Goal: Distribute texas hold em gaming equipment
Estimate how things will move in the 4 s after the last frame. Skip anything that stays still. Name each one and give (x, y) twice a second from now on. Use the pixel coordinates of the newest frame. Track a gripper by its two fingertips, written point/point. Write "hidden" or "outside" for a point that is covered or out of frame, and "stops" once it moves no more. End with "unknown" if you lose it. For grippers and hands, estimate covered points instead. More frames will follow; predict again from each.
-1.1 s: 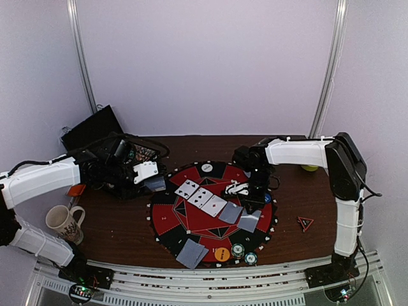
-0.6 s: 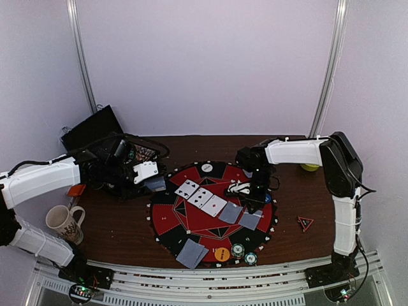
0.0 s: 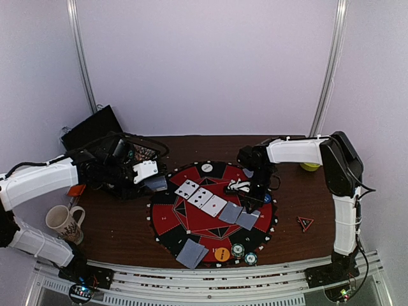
blue-backed card deck: (155, 183) (150, 189) (143, 197) (136, 204) (130, 211) (128, 214) stops
left gripper: (153, 191)/(163, 173) (147, 198)/(156, 182) (139, 209)/(147, 195) (134, 216)/(141, 202) (132, 219)/(138, 204) (121, 183)/(123, 170) (110, 164)/(105, 155) (106, 178)/(98, 169) (114, 177)/(106, 169)
right gripper: (249, 213)/(256, 208) (250, 202)/(259, 199) (253, 185)/(263, 186) (264, 171)/(269, 168) (280, 159)/(276, 148) (310, 152)/(306, 137) (320, 167)/(322, 152) (315, 185)/(320, 170) (307, 183)/(311, 168)

